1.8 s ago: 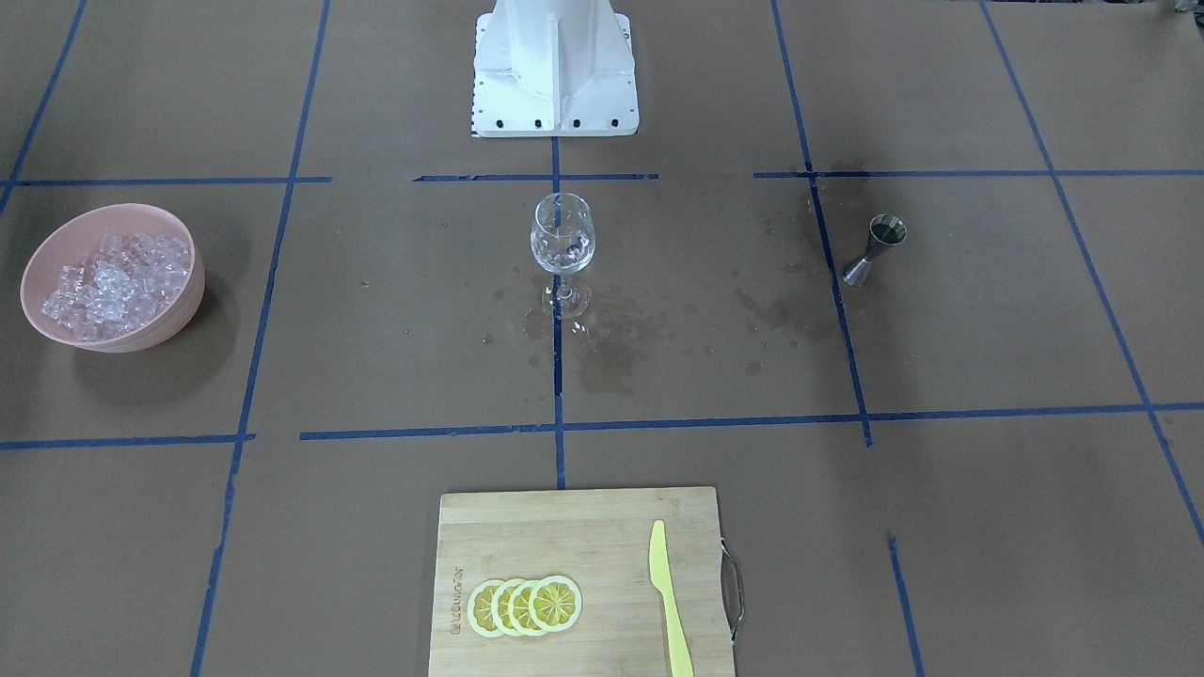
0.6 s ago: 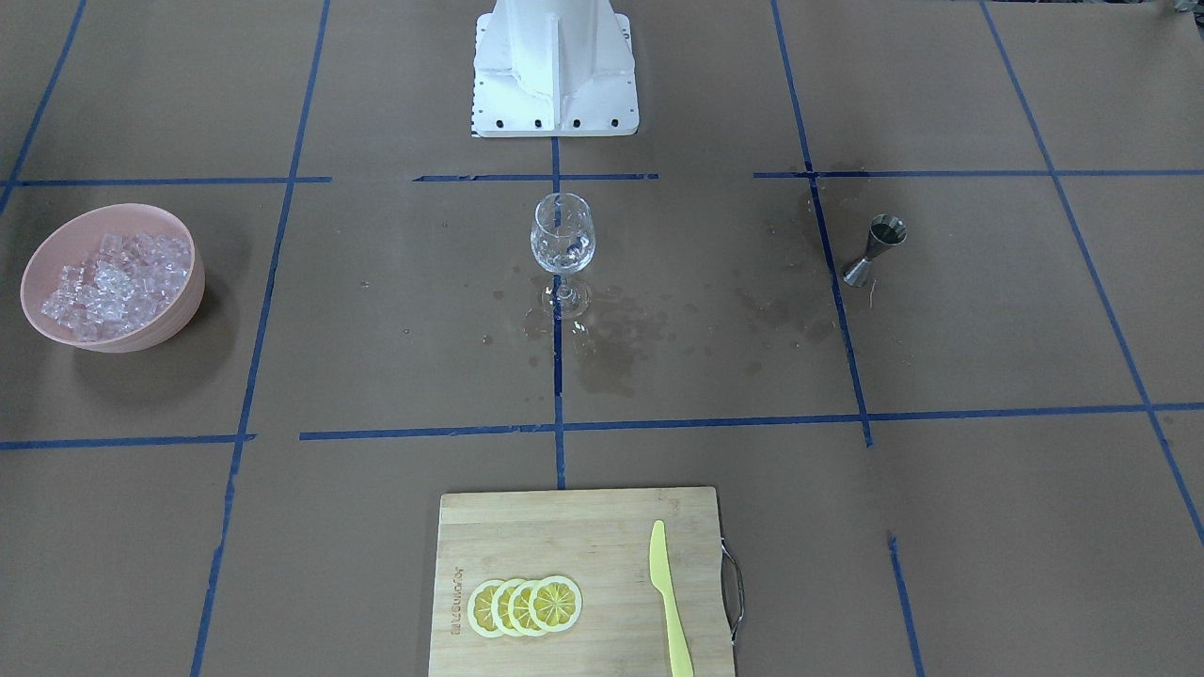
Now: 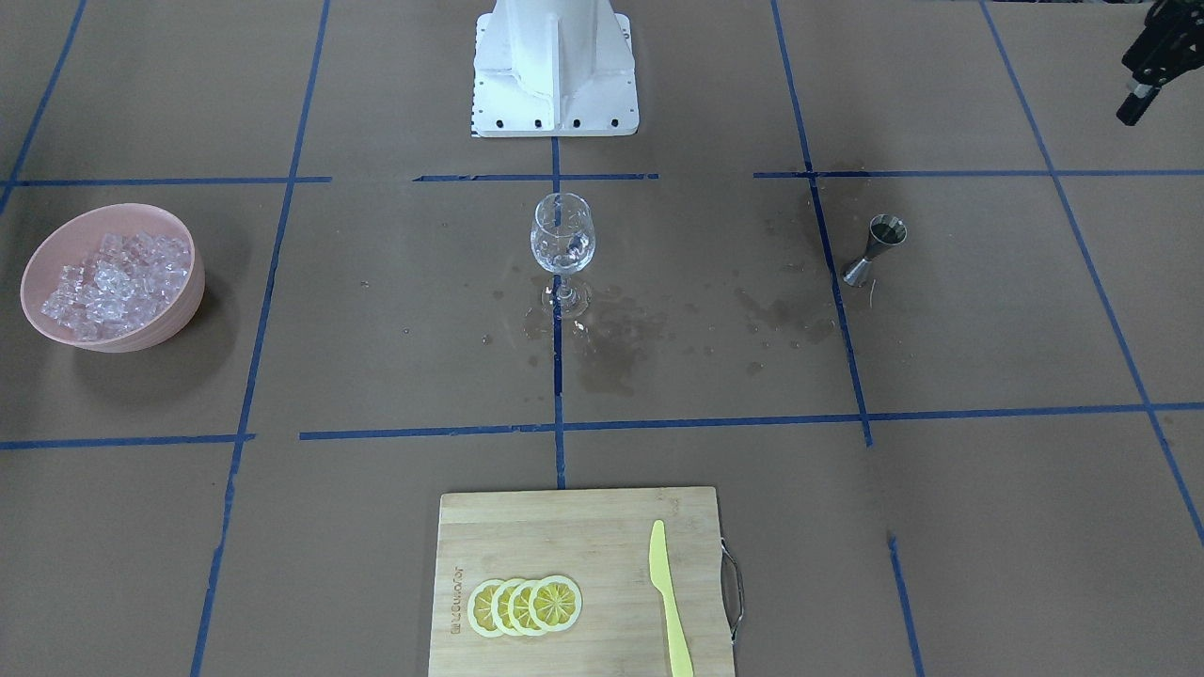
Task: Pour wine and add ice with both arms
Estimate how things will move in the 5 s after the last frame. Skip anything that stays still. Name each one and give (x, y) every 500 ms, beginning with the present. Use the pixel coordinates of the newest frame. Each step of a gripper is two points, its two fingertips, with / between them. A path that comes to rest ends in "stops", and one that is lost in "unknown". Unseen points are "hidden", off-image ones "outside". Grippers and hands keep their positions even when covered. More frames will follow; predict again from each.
robot's left gripper: outside/(1128, 123) (1121, 129)/(1043, 117) (997, 150)/(930, 142) (925, 156)/(864, 155) (901, 157)/(844, 161) (894, 180)/(838, 186) (893, 209)/(837, 215) (888, 228)/(831, 234) (889, 238)/(833, 243) (895, 252)/(840, 259) (892, 262)/(841, 269)

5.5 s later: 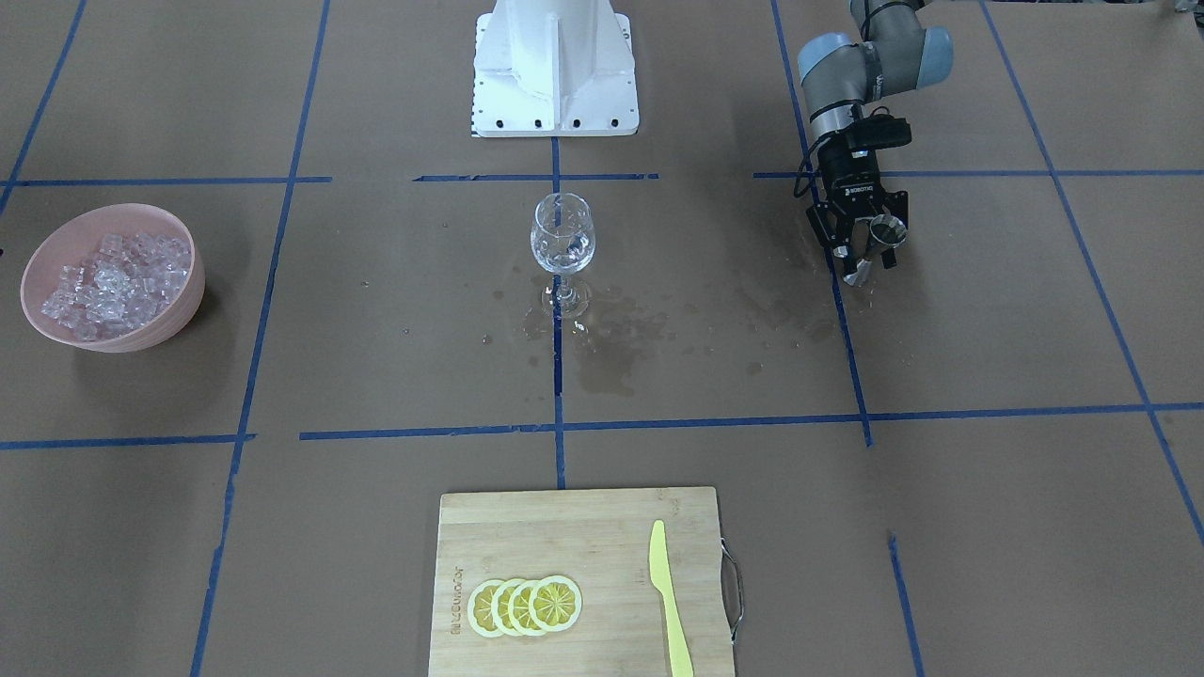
steel jigger: (873, 252) (873, 252) (877, 250) (882, 249) (887, 247) (871, 240) (837, 230) (782, 217) (727, 203) (697, 193) (671, 185)
robot's left gripper: (891, 268)/(851, 274) (885, 273)/(864, 276) (886, 273)/(873, 275) (895, 272)/(882, 274) (901, 273)/(887, 275) (884, 273)/(869, 275) (855, 259)/(839, 260) (808, 246)/(790, 247) (737, 239)/(717, 239) (703, 230)/(683, 230) (689, 228)/(670, 228)
robot's right gripper: outside (10, 259)/outside (22, 255)/outside (24, 254)/outside (25, 252)/outside (25, 247)/outside (25, 246)/outside (24, 247)/outside (18, 248)/outside (12, 235)/outside (38, 221)/outside

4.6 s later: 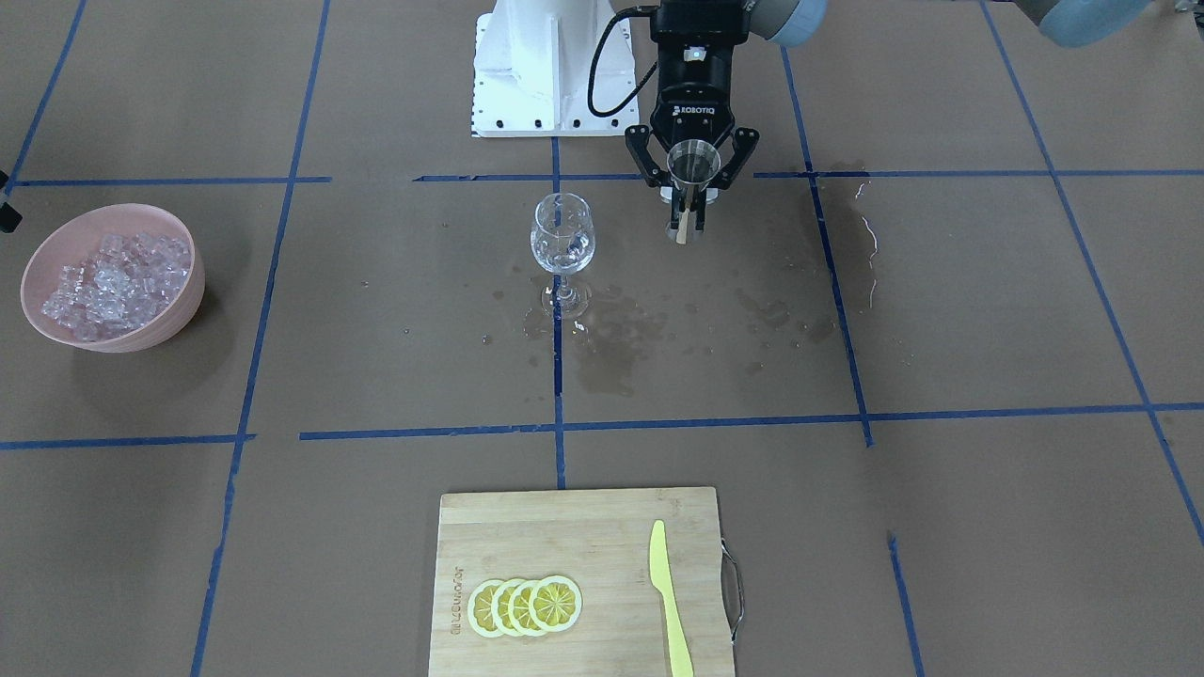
steel jigger: (690, 190) (664, 182) (637, 175) (629, 176) stops
robot's left gripper: (698, 229)/(678, 228) (680, 226)/(661, 225) (645, 213)/(627, 212) (639, 220)/(623, 220) (640, 217)/(626, 219) (639, 214)/(628, 218) (641, 211)/(632, 216) (644, 208)/(638, 215) (647, 210)/(643, 217) (647, 213)/(646, 221) (638, 209)/(636, 217)
robot's right gripper: (15, 228)/outside (43, 221)/outside stops

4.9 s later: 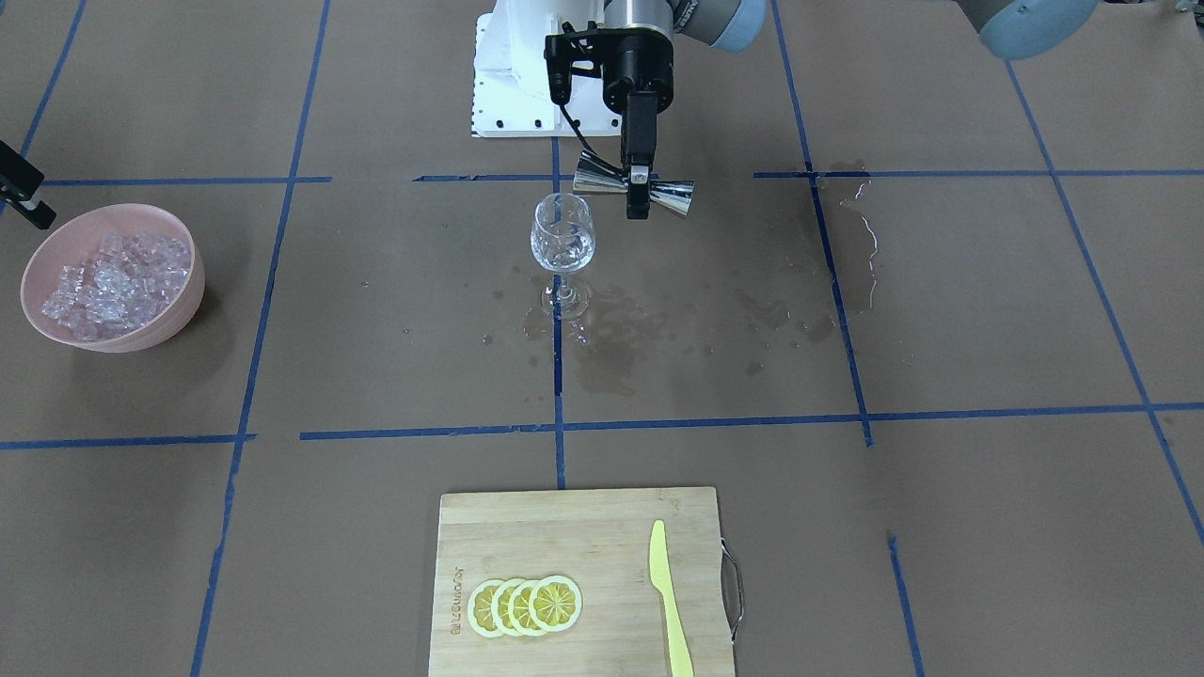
steel jigger: (632, 184) (631, 179) (629, 174) (630, 171) (636, 177) (657, 187) (694, 199) (747, 214) (790, 216) (832, 217) (870, 218)
robot's left gripper: (640, 211)/(638, 219) (637, 205)/(632, 214) (639, 207)/(628, 213) (644, 201)/(627, 205) (645, 209)/(626, 210) (662, 234)/(642, 233) (700, 241)/(679, 239) (753, 258)/(731, 257) (800, 260)/(778, 258) (843, 258)/(822, 256) (874, 258)/(853, 256)
robot's right gripper: (48, 225)/outside (48, 225)/outside (50, 225)/outside (46, 228)/outside (49, 230)/outside (71, 236)/outside (99, 240)/(20, 242) (124, 242)/(45, 244) (125, 249)/(46, 253) (124, 253)/(45, 258) (132, 262)/(56, 267)

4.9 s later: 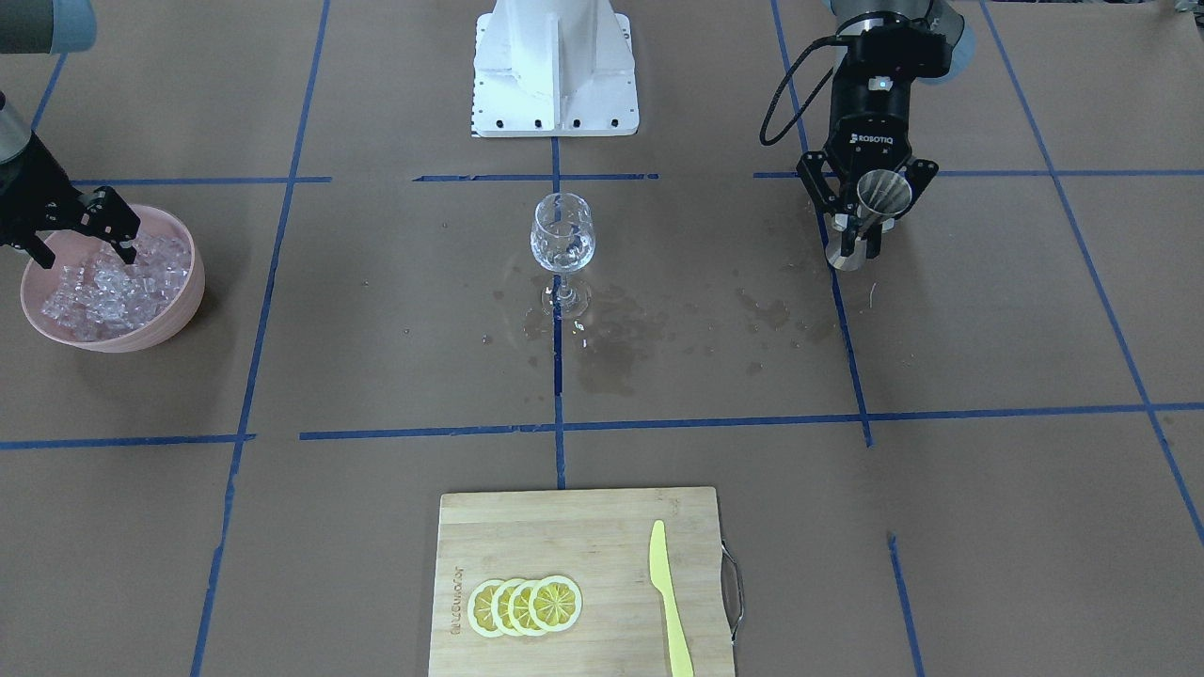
steel jigger: (867, 218) (882, 220) (891, 221) (899, 222) (901, 223) (904, 225) (907, 229) (911, 239) (920, 254) (918, 258) (906, 251)
clear ice cube: (109, 280) (109, 280) (109, 280) (109, 280) (109, 280) (109, 280) (104, 274) (92, 259) (77, 248) (81, 243) (102, 239)
robot's left gripper: (870, 258)/(849, 256) (885, 260)/(865, 258) (893, 261)/(873, 259) (900, 262)/(880, 261) (903, 262)/(883, 261) (907, 264)/(887, 263) (907, 264)/(887, 263) (909, 277)/(891, 276) (917, 294)/(901, 293) (925, 285)/(910, 285) (908, 269)/(894, 269)
robot's right gripper: (130, 260)/(54, 265) (139, 272)/(71, 276) (142, 284)/(83, 288) (139, 286)/(85, 289) (135, 287)/(92, 289) (131, 287)/(96, 289) (122, 281)/(101, 283) (113, 263)/(91, 266) (92, 251)/(69, 254) (92, 241)/(70, 246) (111, 241)/(89, 245)

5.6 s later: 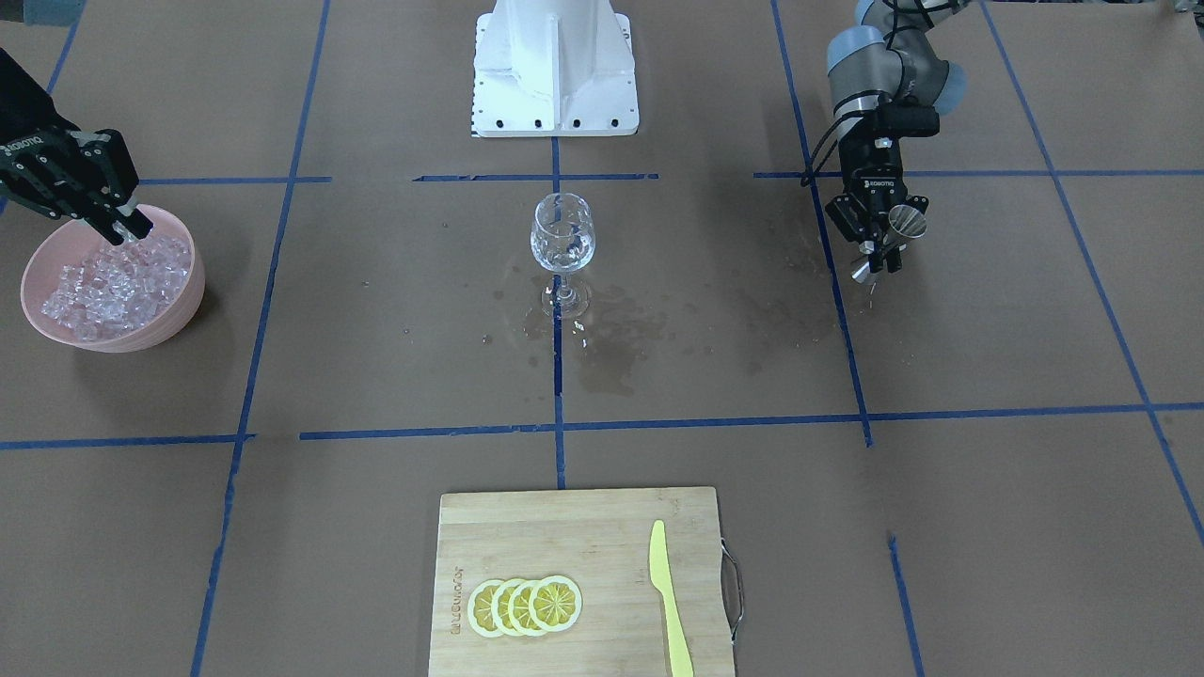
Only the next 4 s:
clear ice cube: (128, 235) (140, 235) (152, 235) (158, 235) (159, 235) (160, 235) (162, 233) (167, 232) (173, 231)
robot's left gripper: (893, 272)/(879, 272) (888, 275)/(874, 276) (884, 274)/(870, 274) (876, 275)/(862, 275) (876, 276)/(858, 276) (877, 275)/(854, 275) (891, 264)/(831, 263) (903, 259)/(843, 258) (897, 246)/(837, 242)
robot's right gripper: (146, 236)/(126, 241) (166, 235)/(146, 241) (174, 235)/(154, 242) (176, 235)/(157, 241) (177, 234)/(157, 241) (178, 234)/(158, 240) (179, 233)/(159, 240) (181, 232)/(162, 239) (194, 228)/(174, 235)

